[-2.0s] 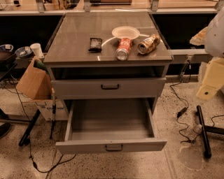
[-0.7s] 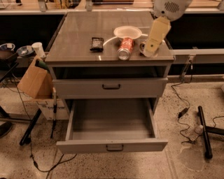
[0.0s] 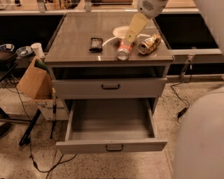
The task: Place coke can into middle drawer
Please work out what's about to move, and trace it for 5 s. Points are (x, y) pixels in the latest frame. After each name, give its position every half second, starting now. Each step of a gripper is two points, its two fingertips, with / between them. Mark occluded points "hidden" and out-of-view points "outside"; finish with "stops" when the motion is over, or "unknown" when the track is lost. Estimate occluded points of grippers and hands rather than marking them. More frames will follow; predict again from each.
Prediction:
robot gripper: (126, 44)/(133, 33) (124, 43)/(131, 33) (118, 43)/(134, 34) (111, 43)/(140, 35) (105, 43)/(145, 36) (104, 46)/(138, 42) (104, 50)/(132, 48) (105, 51)/(135, 49) (106, 53)/(138, 51) (108, 54)/(139, 52) (112, 56)/(133, 54)

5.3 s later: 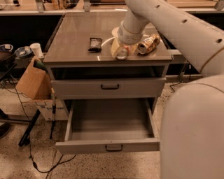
red coke can: (124, 48) (131, 46) (137, 54) (130, 73) (123, 90) (118, 103) (117, 114) (118, 124) (118, 134) (123, 134) (128, 135)
robot gripper: (114, 57)/(130, 55) (126, 61)/(142, 57) (134, 74)/(147, 66) (134, 92)/(142, 82) (133, 105)/(137, 94) (130, 115)/(131, 104) (129, 124)/(129, 114) (129, 132)/(129, 123) (129, 141)/(128, 131) (131, 142)/(130, 132) (133, 143)/(132, 132)

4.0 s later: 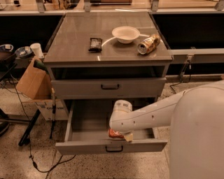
red coke can: (118, 134) (123, 134) (128, 135) (133, 137) (134, 139) stops
gray drawer with black handle: (111, 127) (111, 127) (111, 128) (111, 130) (112, 132) stops
robot gripper: (129, 141)/(128, 131) (131, 142)/(130, 132) (133, 143)/(132, 132) (135, 145)/(134, 132) (141, 142)/(139, 125) (136, 126)/(135, 111) (135, 121)/(134, 108) (138, 119)/(137, 105) (139, 119)/(138, 105) (141, 118)/(141, 105) (142, 121)/(144, 107)

